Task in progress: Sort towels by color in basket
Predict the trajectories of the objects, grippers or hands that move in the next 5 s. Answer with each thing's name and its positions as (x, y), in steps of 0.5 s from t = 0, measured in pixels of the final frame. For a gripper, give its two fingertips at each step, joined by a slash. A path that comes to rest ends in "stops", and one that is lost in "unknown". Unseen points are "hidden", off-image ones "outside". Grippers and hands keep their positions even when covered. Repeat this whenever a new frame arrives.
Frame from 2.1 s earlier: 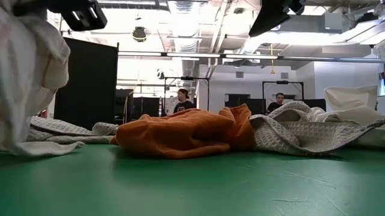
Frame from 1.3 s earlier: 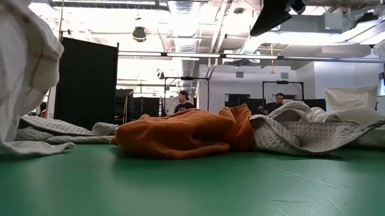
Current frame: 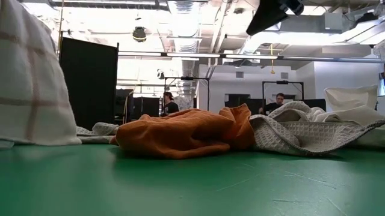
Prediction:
white towel with tan checks: (30, 81) (28, 80) (28, 80) (28, 80) (31, 79) (30, 67) (29, 51) (28, 49) (26, 51) (26, 51) (28, 57)
robot's right gripper: (246, 34)/(248, 34) (164, 41)/(166, 43) (64, 53)/(86, 59) (19, 104)/(55, 105) (19, 109)/(32, 109) outside outside outside outside outside outside

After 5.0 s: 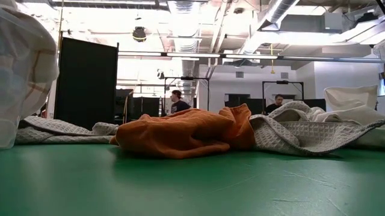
white towel with tan checks: (28, 57) (28, 59) (29, 61) (27, 57) (23, 51) (22, 51) (23, 49) (23, 49) (23, 49) (23, 49) (19, 46)
robot's left gripper: outside outside outside outside outside outside outside outside (31, 17)/(4, 10) (52, 25)/(34, 20) (9, 47)/outside
robot's right gripper: outside (144, 13)/(156, 17) (184, 25)/(194, 30) (183, 6)/(192, 14) (181, 1)/(190, 10) outside/(190, 9) outside/(190, 8) outside/(190, 7) outside/(189, 6) outside/(190, 8) (185, 6)/(194, 15)

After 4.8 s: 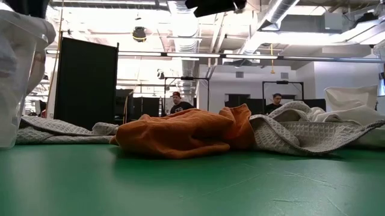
white towel with tan checks: (23, 49) (13, 42) (7, 40) (6, 39) hidden hidden hidden hidden hidden hidden hidden
clear plastic bin: (15, 75) (14, 72) (9, 62) (8, 60) (12, 64) (11, 64) stops
robot's left gripper: (39, 25)/(24, 17) outside outside outside outside outside outside outside outside (151, 23)/(149, 22) (155, 26)/(154, 25)
robot's right gripper: (185, 7)/(194, 16) (183, 2)/(192, 12) (183, 1)/(192, 11) (183, 1)/(192, 11) (183, 0)/(192, 11) outside/(192, 11) outside/(192, 10) (195, 10)/(202, 18) (209, 67)/(214, 69) (251, 100)/(259, 99) (253, 109)/(261, 107)

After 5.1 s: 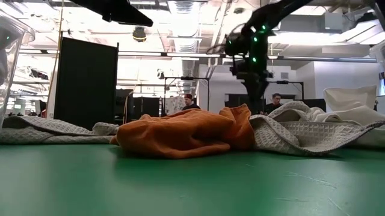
dark gray checked towel: hidden hidden hidden (245, 119) (239, 87) (262, 54) (301, 49) (326, 76) (326, 81) (312, 81) (311, 82)
light gray waffle towel: (307, 130) (307, 130) (307, 130) (307, 130) (301, 123) (298, 118) (304, 125) (304, 131) stops
plain cream towel: (355, 117) (355, 117) (355, 117) (355, 117) (348, 118) (339, 120) (338, 121) hidden hidden hidden hidden
robot's left gripper: (153, 23)/(152, 22) (145, 30)/(144, 29) (140, 34)/(138, 33) (136, 29)/(134, 28) (134, 25)/(132, 24) (136, 21)/(133, 18) (133, 25)/(130, 22) (133, 24)/(131, 21) (155, 17)/(151, 13) outside (176, 2)/outside
robot's right gripper: (250, 105)/(257, 102) (232, 114)/(235, 110) (240, 127)/(237, 122) (239, 121)/(238, 121) (231, 32)/(231, 32) outside outside outside outside outside outside

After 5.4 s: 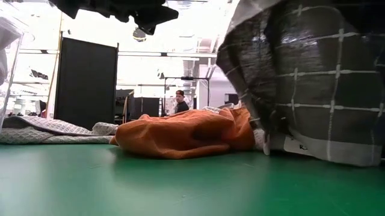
dark gray checked towel: (310, 83) (312, 87) (321, 90) (334, 94) (331, 94) (328, 96) (328, 96) (327, 101) (326, 114) (331, 101) (337, 87)
robot's left gripper: (176, 10)/outside (168, 7)/outside (157, 6)/outside (157, 10)/outside (155, 15)/(144, 4) (155, 15)/(145, 5) (147, 13)/(135, 3) (121, 8)/outside stops
robot's right gripper: outside outside outside outside outside outside (282, 21)/(286, 36) (309, 53)/(306, 70) (381, 104)/(362, 113) (368, 102)/(367, 102) outside

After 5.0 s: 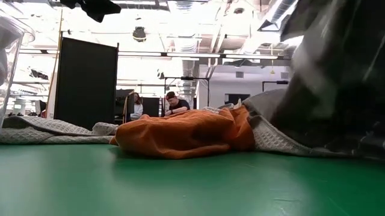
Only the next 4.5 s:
dark gray checked towel: (337, 87) (334, 99) (334, 100) (334, 100) (334, 99) (334, 97) stops
robot's right gripper: outside outside outside outside outside outside outside outside outside (284, 50)/(289, 58)

